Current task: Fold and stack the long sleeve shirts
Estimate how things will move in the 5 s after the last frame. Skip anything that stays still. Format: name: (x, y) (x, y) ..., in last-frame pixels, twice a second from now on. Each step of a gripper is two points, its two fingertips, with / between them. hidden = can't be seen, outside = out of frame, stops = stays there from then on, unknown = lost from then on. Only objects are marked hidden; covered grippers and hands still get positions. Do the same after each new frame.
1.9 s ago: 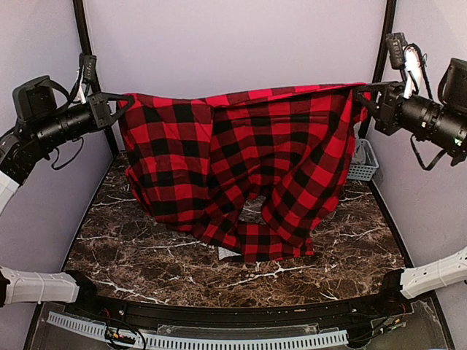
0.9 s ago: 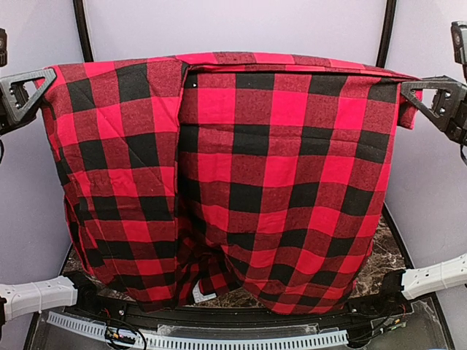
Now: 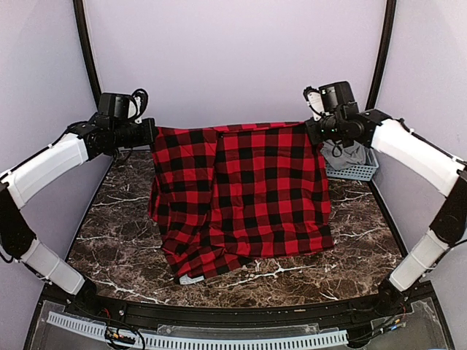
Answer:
red and black plaid shirt: (239, 195) (232, 208) stops
left gripper: (161, 131)/(161, 134) (170, 158)/(170, 160) (169, 157)/(169, 160) (170, 167)/(170, 175) (168, 212)/(168, 222) (167, 236)/(166, 247) (169, 241)/(167, 251) (168, 240)/(168, 245) (170, 190)/(170, 193) (182, 150)/(182, 154) (187, 163)/(184, 171)
right gripper: (304, 128)/(304, 131) (281, 151)/(282, 154) (277, 147)/(278, 150) (276, 162)/(278, 169) (273, 186)/(276, 195) (273, 196)/(277, 204) (274, 199)/(278, 207) (275, 199)/(279, 207) (278, 194)/(281, 203) (281, 194)/(285, 202) (284, 204)/(288, 213)

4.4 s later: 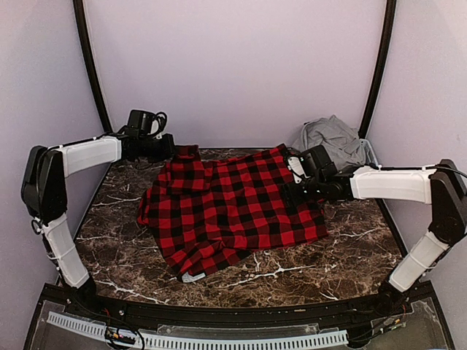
red and black plaid shirt: (231, 207) (232, 208) (232, 208) (234, 208) (238, 208) (239, 209) stops
left gripper: (181, 149)/(181, 152) (188, 162)/(185, 169) (179, 173)/(178, 181) (194, 223)/(192, 231) (200, 226)/(197, 234) (208, 222)/(206, 231) (240, 255)/(235, 263) (254, 266)/(247, 274) (249, 272)/(245, 275) (240, 277)/(237, 279) (240, 274)/(238, 277)
right gripper: (281, 192)/(285, 201) (283, 200)/(287, 209) (292, 229)/(297, 238) (298, 228)/(302, 238) (303, 229)/(307, 239) (300, 222)/(304, 232) stops

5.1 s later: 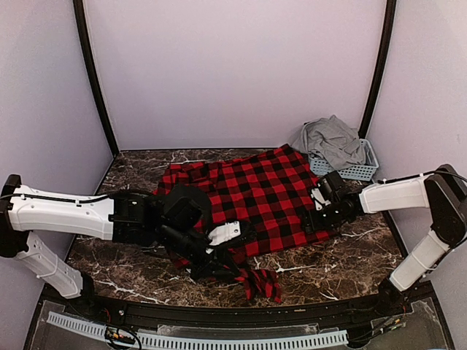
red and black plaid shirt: (240, 212) (238, 211) (237, 210) (236, 208) (235, 206) (234, 201) (233, 198) (233, 198) (233, 198) (234, 200) (235, 210)
left gripper: (242, 273)/(240, 276) (236, 237)/(235, 240) (225, 227)/(224, 230) (204, 209)/(204, 212) (192, 185)/(192, 188) (185, 163)/(185, 166) (180, 153)/(180, 156) (180, 151)/(180, 154) (181, 150)/(181, 153) (177, 153)/(177, 156) (164, 156)/(164, 159)
right gripper: (301, 222)/(304, 231) (278, 224)/(281, 233) (264, 242)/(269, 250) (259, 252)/(265, 260) (262, 248)/(268, 256) (286, 229)/(290, 238) (293, 227)/(298, 235) (296, 231)/(301, 238) (301, 235)/(305, 240) (300, 243)/(302, 245) (286, 265)/(289, 267)

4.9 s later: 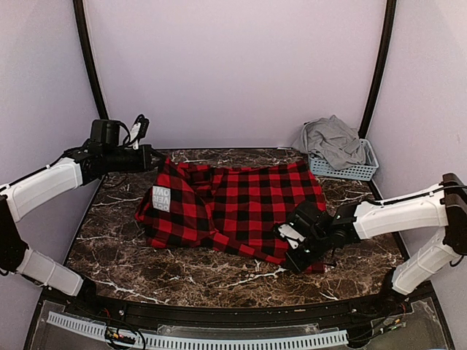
left gripper: (165, 156)/(165, 159) (159, 157)/(159, 160) (161, 155)/(161, 158) (157, 152)/(157, 155) (156, 147)/(156, 150) (157, 147)/(157, 150) (159, 152)/(159, 155) (165, 153)/(165, 156) (173, 154)/(173, 157) (185, 162)/(185, 166) (196, 189)/(195, 194)
right gripper: (287, 265)/(289, 268) (283, 264)/(285, 266) (285, 262)/(287, 264) (291, 261)/(294, 263) (295, 244)/(298, 246) (299, 227)/(301, 230) (303, 219)/(305, 221) (302, 213)/(305, 217) (299, 207)/(303, 214) (296, 203)/(301, 212) (292, 209)/(297, 217)

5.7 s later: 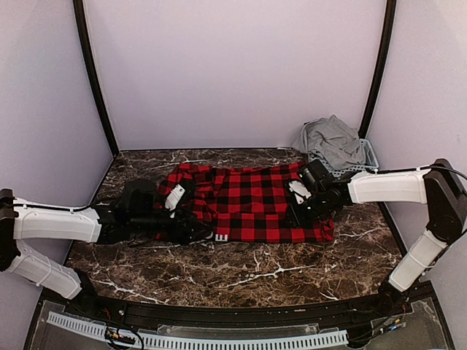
left gripper: (213, 229)/(209, 237) (203, 201)/(201, 210) (201, 196)/(198, 203) (199, 185)/(198, 189) (200, 153)/(200, 156) (216, 141)/(216, 144) (247, 175)/(247, 178) (252, 203)/(249, 208) (231, 208)/(225, 215) (218, 211)/(211, 221) (214, 214)/(207, 224)
right gripper: (285, 217)/(291, 225) (285, 217)/(291, 226) (284, 217)/(290, 226) (283, 217)/(289, 225) (283, 217)/(289, 225) (284, 215)/(289, 224) (291, 208)/(296, 217) (288, 210)/(292, 219) (273, 223)/(276, 233) (265, 231)/(269, 240) (267, 233)/(270, 240)

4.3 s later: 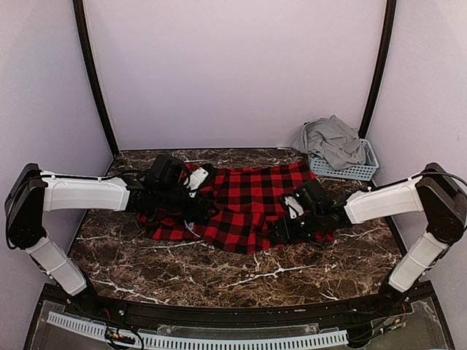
left gripper: (220, 210)/(212, 219) (216, 213)/(209, 223) (211, 212)/(205, 222) (201, 204)/(197, 215) (190, 206)/(189, 216) (190, 211)/(188, 219) (190, 213)/(187, 219) (184, 212)/(182, 217) (177, 210)/(176, 215) (170, 209)/(170, 213) (164, 208)/(164, 211)
right gripper: (264, 230)/(268, 240) (266, 232)/(269, 240) (269, 231)/(270, 234) (268, 207)/(269, 210) (262, 165)/(262, 168) (257, 150)/(257, 153) (249, 145)/(249, 148) (248, 139)/(248, 142) (249, 139)/(249, 141) (249, 138)/(249, 141) (244, 128)/(244, 131)

